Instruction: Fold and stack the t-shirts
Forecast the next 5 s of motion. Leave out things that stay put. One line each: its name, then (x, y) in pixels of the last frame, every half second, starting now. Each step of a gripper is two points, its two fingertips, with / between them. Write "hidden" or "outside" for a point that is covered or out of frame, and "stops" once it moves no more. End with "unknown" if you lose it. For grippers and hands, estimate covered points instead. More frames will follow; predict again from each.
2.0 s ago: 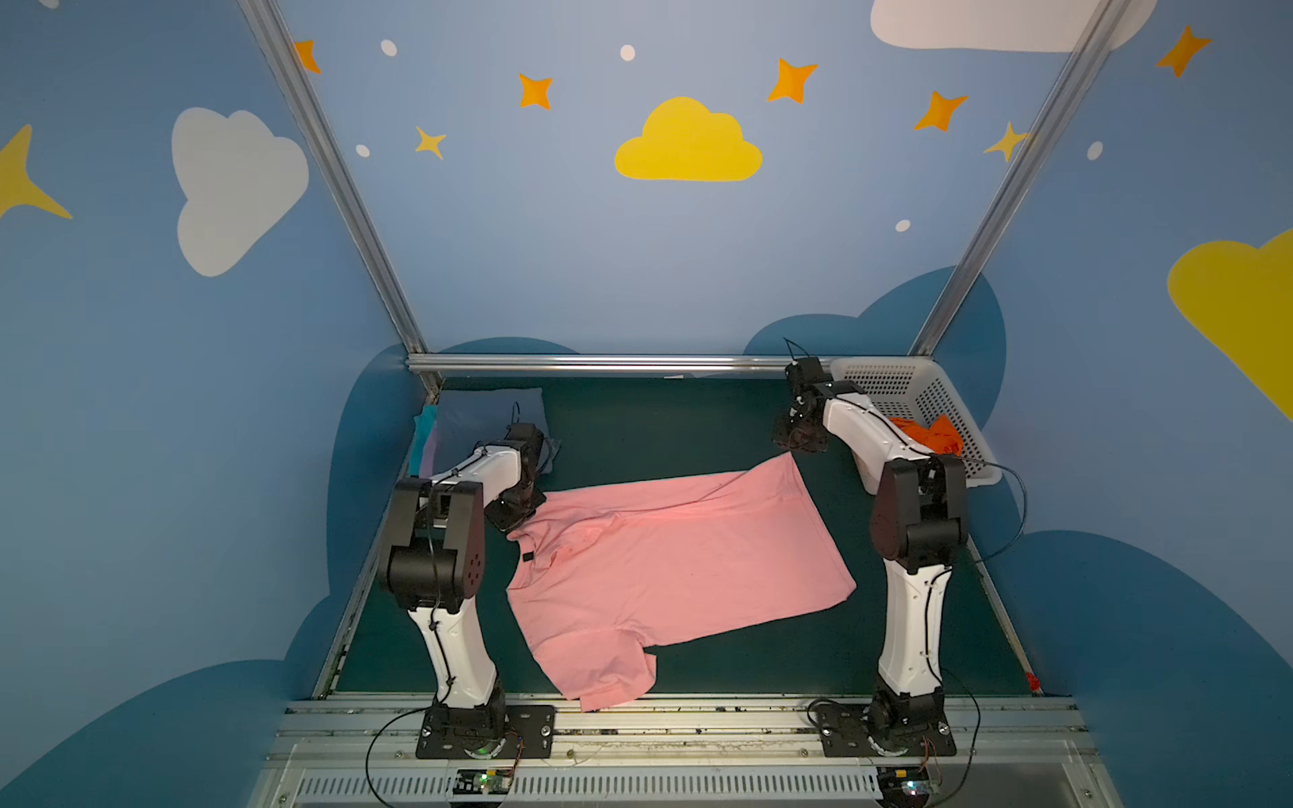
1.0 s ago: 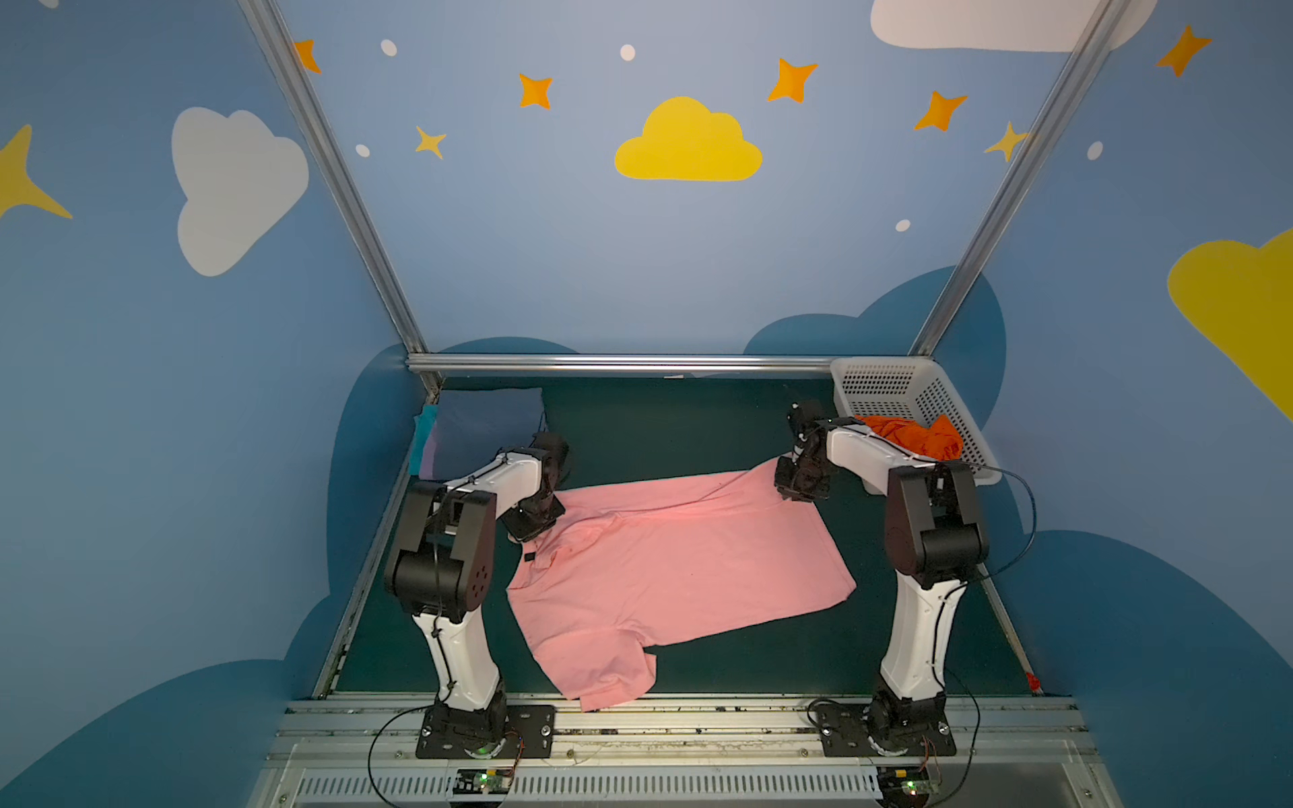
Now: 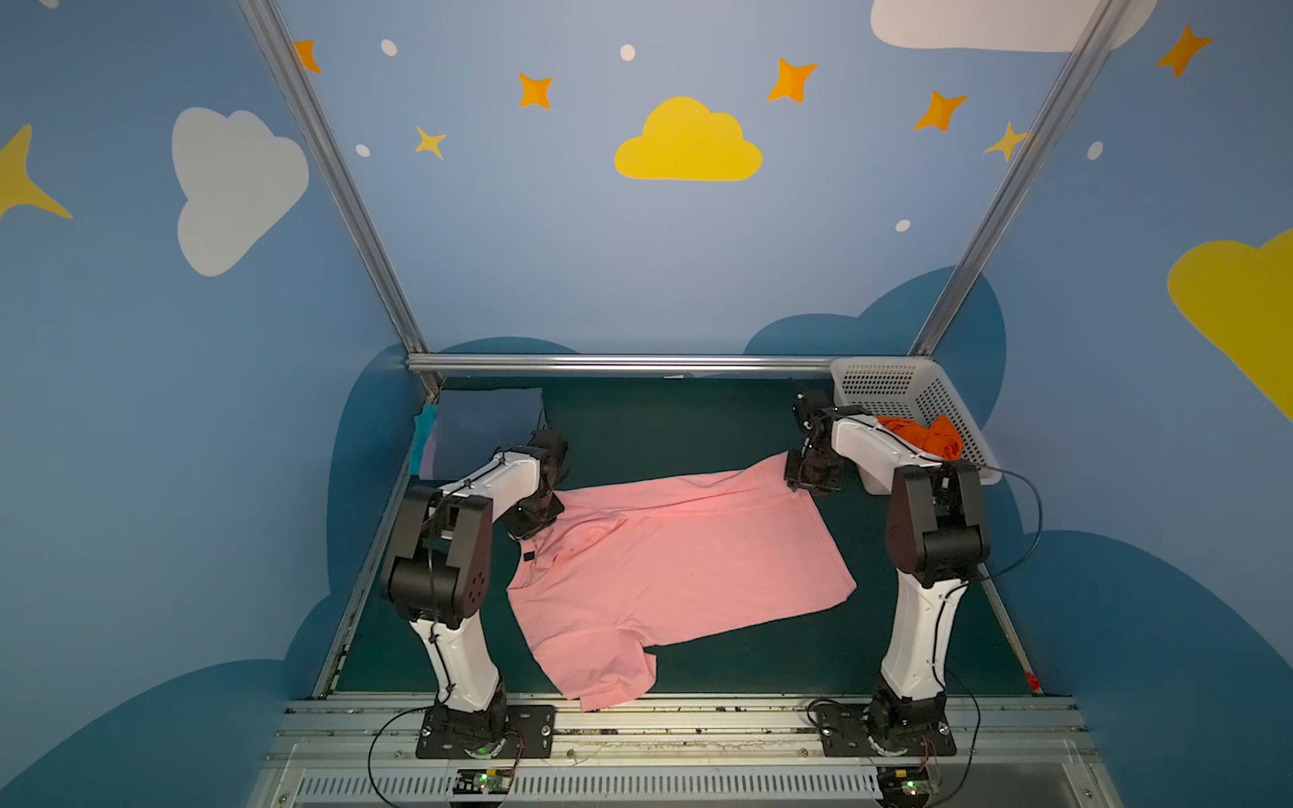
left gripper: (513, 539)/(525, 535) (542, 566)/(556, 562) (580, 547)/(598, 543) (584, 545)/(602, 541) (587, 546)/(604, 542) (603, 568)/(616, 566) (598, 555)/(606, 553) (556, 535)/(564, 533) (540, 520)/(548, 518) (532, 563)/(546, 557) (547, 661)/(560, 675)
right gripper: (788, 485)/(800, 489) (780, 491)/(796, 499) (782, 503)/(798, 509) (787, 506)/(804, 513) (791, 508)/(807, 516) (794, 511)/(810, 519) (793, 517)/(809, 526) (788, 549)/(804, 560) (795, 572)/(814, 582) (822, 557)/(839, 571) (830, 568)/(847, 586)

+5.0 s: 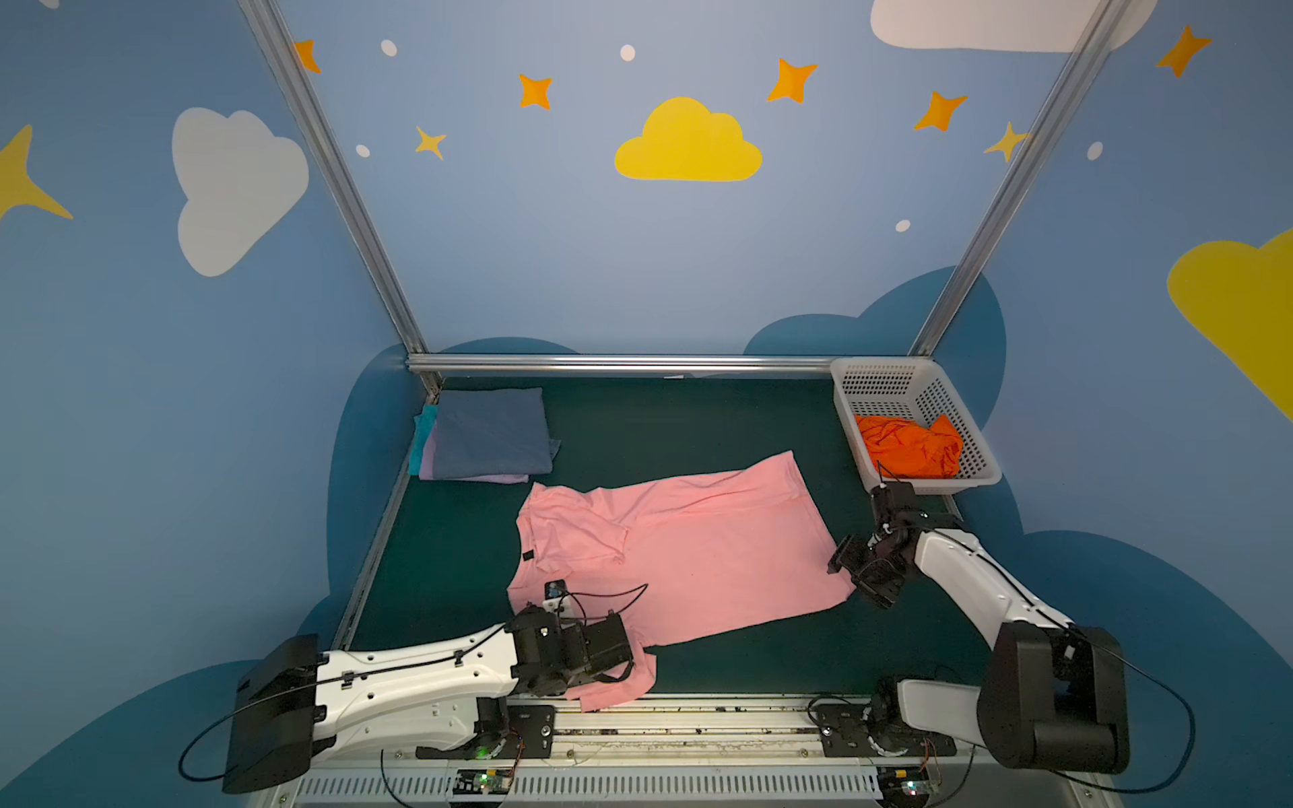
pink t-shirt: (667, 570) (667, 570) (667, 559) (667, 547) (669, 543) (667, 539) stops
left gripper: (547, 661)/(560, 675) (531, 665)/(539, 673) (527, 640)/(535, 647) (523, 616)/(531, 622) (519, 597)/(527, 603) (538, 619)/(553, 625) (554, 629)/(567, 633) (558, 604)/(568, 604) (562, 557)/(572, 555) (575, 522)/(585, 520) (575, 513)/(585, 513)
right gripper: (830, 568)/(847, 586) (824, 572)/(843, 590) (827, 558)/(840, 571) (830, 543)/(838, 551) (820, 532)/(828, 540) (813, 511)/(821, 519) (808, 503)/(816, 511) (806, 502)/(814, 510) (806, 501)/(814, 509) (803, 498)/(811, 506) (799, 490)/(809, 500)

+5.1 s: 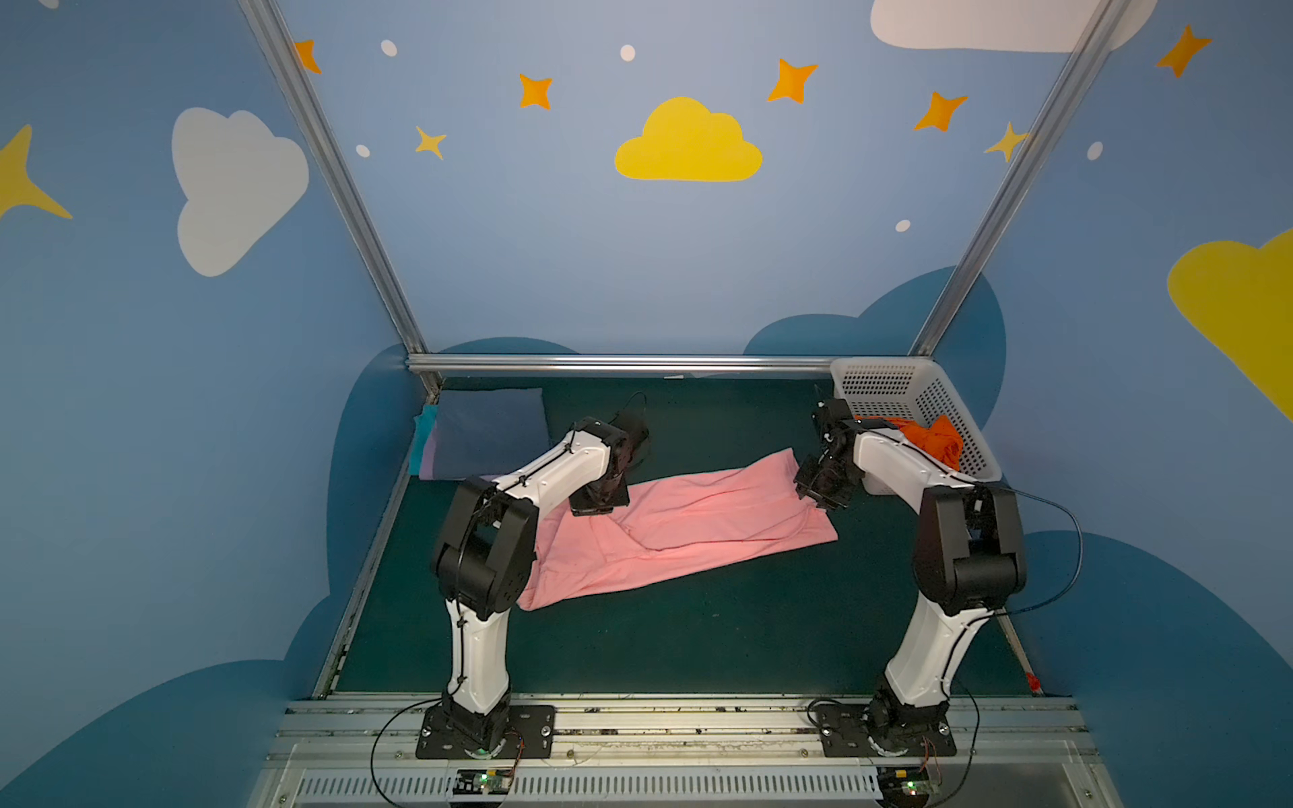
left gripper: (574, 513)/(584, 513) (561, 508)/(571, 508) (558, 511)/(568, 511) (547, 507)/(562, 507) (562, 535)/(576, 533) (610, 543)/(624, 543) (622, 539)/(636, 539) (628, 537)/(642, 537) (634, 533)/(649, 533) (610, 513)/(624, 513) (602, 530)/(615, 531)
right gripper: (798, 489)/(808, 499) (787, 490)/(800, 500) (772, 505)/(788, 513) (764, 509)/(780, 517) (689, 511)/(707, 515) (725, 509)/(743, 515) (737, 515)/(756, 519) (743, 515)/(762, 521) (752, 525)/(770, 531) (756, 525)/(774, 531) (745, 526)/(761, 532)

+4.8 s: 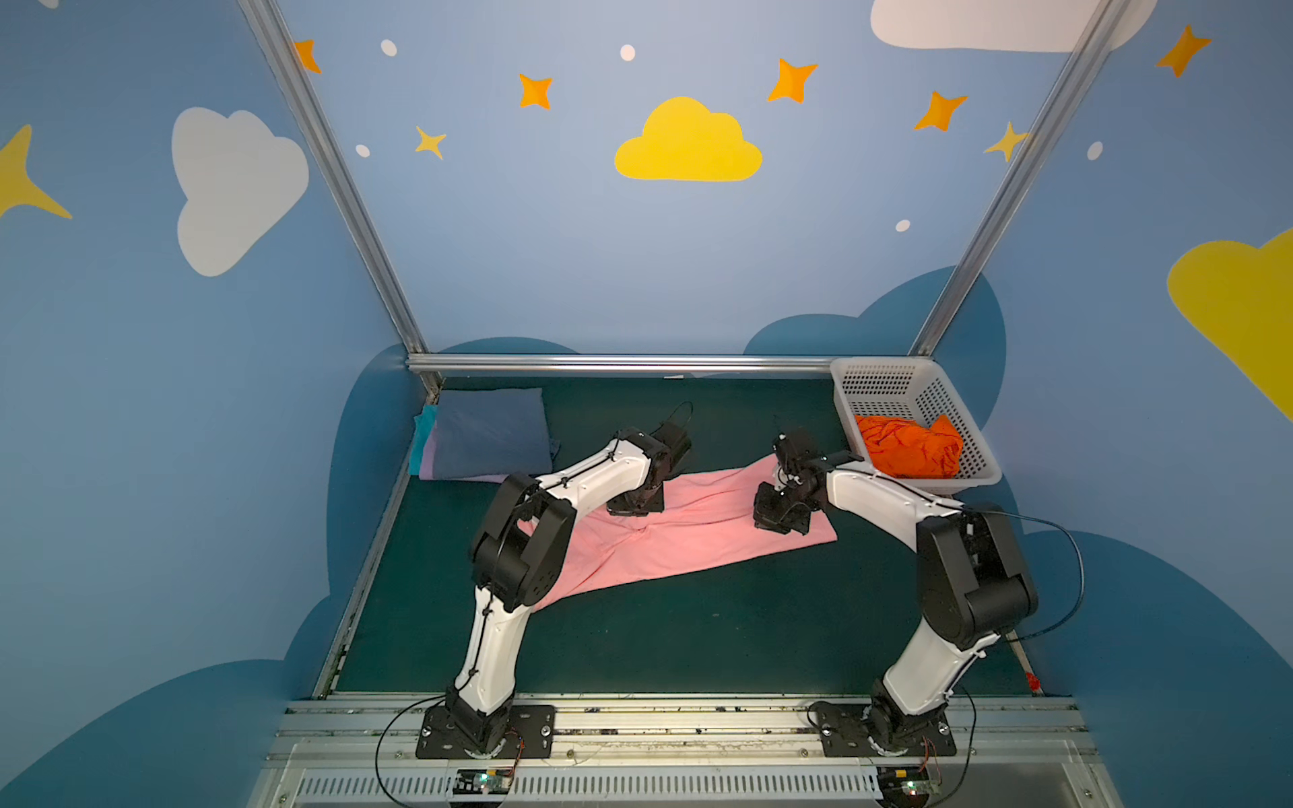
left gripper: (610, 513)/(624, 515) (592, 549)/(605, 550) (579, 553)/(591, 553) (575, 531)/(588, 532) (560, 546)/(574, 548) (536, 569)/(549, 572) (526, 570)/(538, 574) (519, 557)/(530, 558) (518, 548)/(528, 548) (521, 536)/(530, 536) (521, 526)/(530, 527)
right gripper: (758, 525)/(774, 531) (731, 528)/(746, 532) (713, 529)/(727, 533) (713, 526)/(727, 531) (714, 524)/(728, 530) (732, 526)/(746, 532) (746, 527)/(760, 533) stops

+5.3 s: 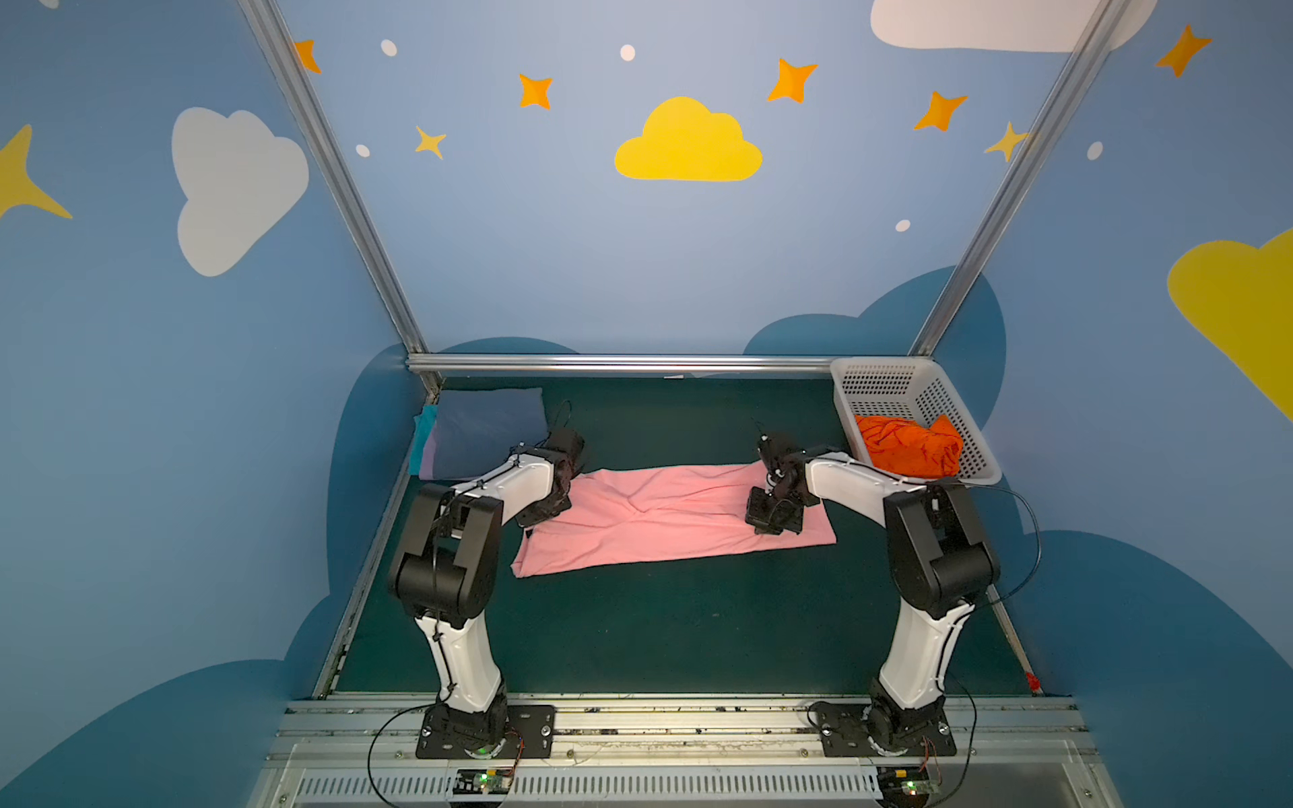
pink t-shirt: (667, 515) (667, 515) (667, 515) (668, 510) (667, 515) (671, 517) (703, 534) (702, 556) (670, 549) stops
left gripper: (519, 525)/(529, 527) (499, 578)/(515, 582) (511, 584)/(519, 586) (494, 565)/(505, 567) (495, 559)/(510, 562) (552, 552)/(562, 550) (599, 508)/(609, 506) (651, 478)/(661, 476) (602, 437)/(612, 435) (614, 483)/(632, 483) (604, 513)/(622, 514)
right gripper: (750, 527)/(764, 533) (750, 527)/(764, 533) (750, 527)/(764, 533) (750, 527)/(764, 533) (755, 526)/(768, 532) (772, 530)/(784, 535) (758, 592)/(771, 596) (668, 623)/(679, 627) (654, 601)/(669, 605) (730, 504)/(744, 516) (706, 484)/(720, 494)

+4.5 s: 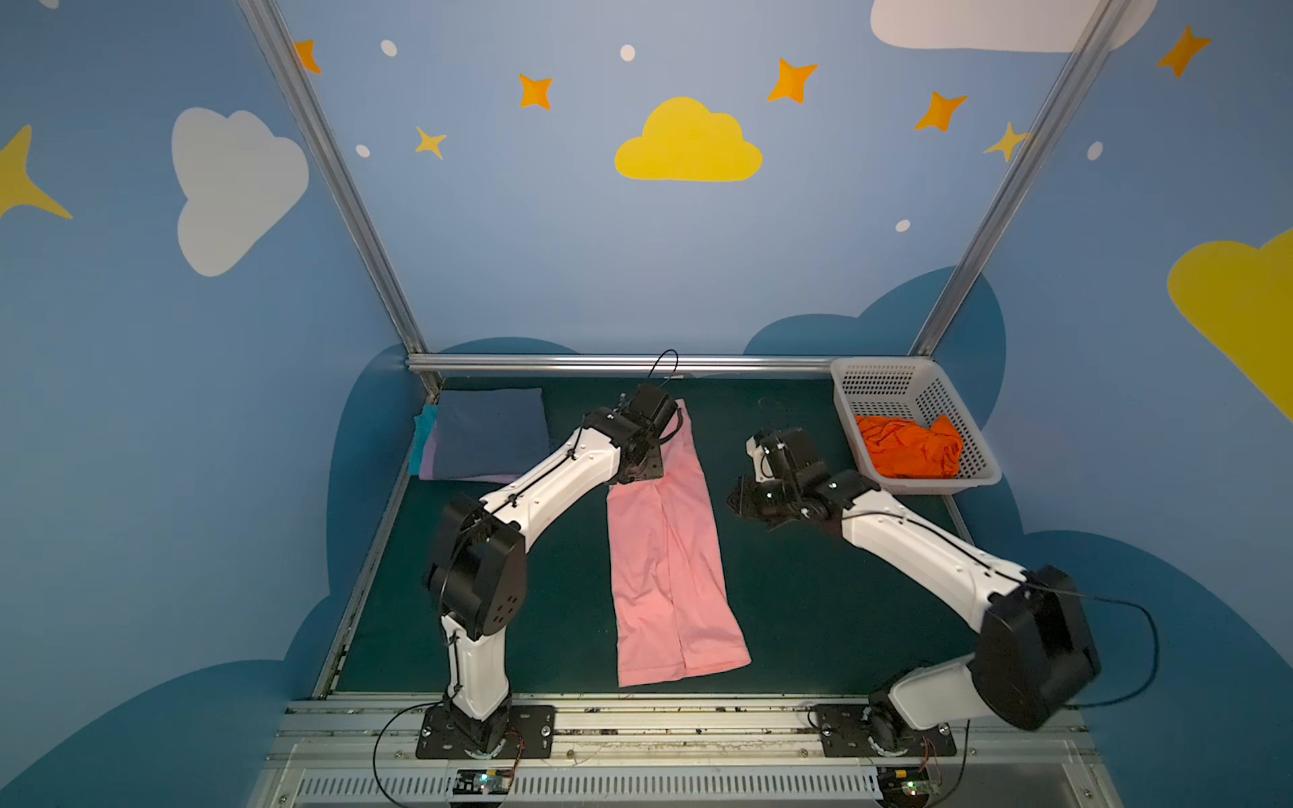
left gripper: (614, 481)/(632, 481) (605, 511)/(623, 512) (595, 541)/(613, 543) (589, 555)/(607, 557) (576, 569)/(596, 568) (555, 579)/(575, 577) (552, 549)/(573, 545) (562, 487)/(581, 482) (584, 452)/(603, 449) (584, 432)/(602, 428) (575, 429)/(593, 426)
right gripper: (731, 505)/(746, 517) (708, 485)/(721, 495) (685, 465)/(697, 474) (675, 457)/(686, 463) (676, 457)/(685, 461) (691, 457)/(699, 461) (701, 482)/(710, 487) (708, 479)/(720, 486) (720, 468)/(734, 476) (711, 470)/(726, 480) (720, 446)/(734, 456)

